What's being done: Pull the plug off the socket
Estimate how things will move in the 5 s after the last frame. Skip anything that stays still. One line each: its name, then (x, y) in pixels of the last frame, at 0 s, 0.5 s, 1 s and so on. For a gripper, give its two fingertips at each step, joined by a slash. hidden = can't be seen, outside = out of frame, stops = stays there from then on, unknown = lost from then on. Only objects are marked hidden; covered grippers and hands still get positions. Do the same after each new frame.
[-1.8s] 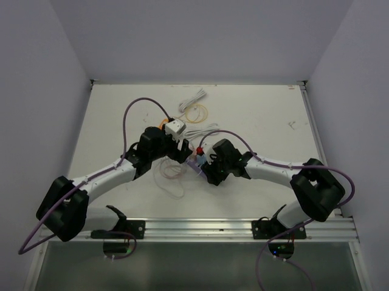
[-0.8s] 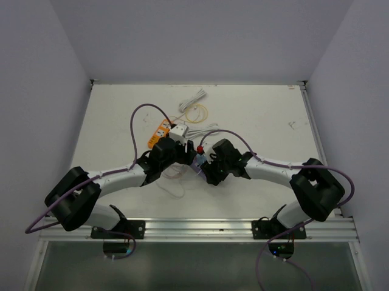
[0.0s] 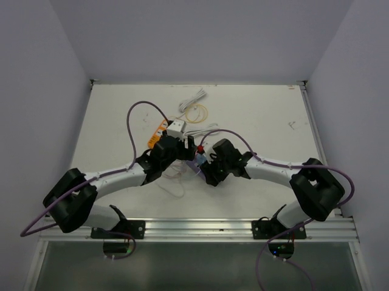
purple power strip: (199, 168) hidden hidden (198, 166) (198, 166) (203, 166) (211, 167) (215, 168) (215, 169) hidden (215, 169)
pink plug: hidden hidden hidden (193, 152) (193, 152) (202, 151) (218, 151) hidden (223, 152) stops
light blue plug: (201, 159) hidden hidden hidden (201, 159) hidden hidden (220, 163) hidden hidden hidden
robot's left gripper: (181, 142)/(197, 146) (180, 157)/(201, 158) (198, 176)/(220, 173) (192, 173)/(212, 168) (195, 172)/(211, 168) (198, 169)/(214, 170) (208, 169)/(218, 181) (210, 162)/(220, 179) (208, 143)/(225, 156) (213, 173)/(229, 181) (206, 173)/(224, 180)
robot's right gripper: (207, 182)/(214, 174) (216, 171)/(232, 160) (240, 157)/(263, 154) (240, 161)/(263, 157) (239, 161)/(261, 157) (239, 161)/(262, 156) (239, 161)/(262, 157) (240, 161)/(262, 157) (241, 161)/(263, 157) stops

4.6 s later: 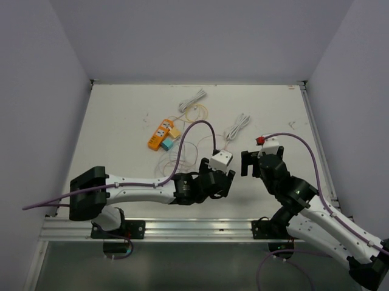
robot's left gripper: (213, 174)/(229, 182) (203, 169)/(220, 176) (204, 168)/(219, 175) (207, 174)/(221, 181) (206, 170)/(216, 176) (198, 164)/(205, 173) (200, 167)/(203, 176) stops
robot's right gripper: (243, 160)/(265, 156) (243, 160)/(266, 156) (243, 160)/(266, 156) (242, 160)/(265, 157) (238, 161)/(261, 156) (225, 152)/(243, 144) (219, 156)/(230, 143) (220, 163)/(227, 152) (220, 163)/(225, 154) stops

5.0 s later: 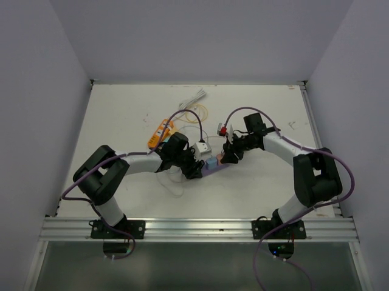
pink plug: (222, 159) (222, 159) (223, 159) (222, 158) (222, 151) (227, 143) (231, 140) (230, 144) stops
robot's right gripper: (221, 161)/(222, 155) (222, 161)/(223, 155) (223, 162)/(224, 156) (222, 160)/(223, 154) (219, 153)/(220, 147) (223, 143)/(226, 138) (232, 139)/(237, 137) (231, 143)/(244, 139) (219, 157)/(229, 149) (211, 168)/(218, 158) (210, 172)/(213, 163)

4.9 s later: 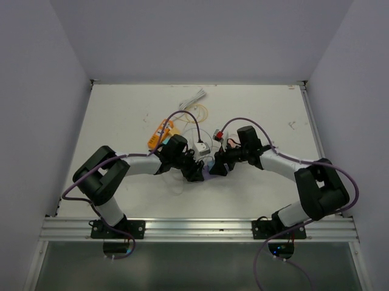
light blue plug: (213, 166) (212, 167) (210, 166) (208, 160) (212, 152) (224, 143) (223, 148) stops
robot's left gripper: (200, 171)/(204, 179) (199, 173)/(203, 180) (199, 174)/(202, 182) (200, 176)/(203, 184) (200, 176)/(203, 183) (197, 172)/(201, 179) (200, 170)/(206, 178) (204, 172)/(211, 182) (193, 142)/(209, 157) (105, 111)/(134, 113) (76, 120)/(106, 117)
robot's right gripper: (210, 172)/(214, 163) (210, 170)/(212, 164) (209, 171)/(210, 165) (204, 162)/(205, 157) (210, 153)/(212, 148) (224, 144)/(229, 142) (225, 147)/(237, 144) (246, 129)/(267, 127) (278, 119)/(305, 121) (312, 131)/(347, 135) (327, 135)/(366, 141)

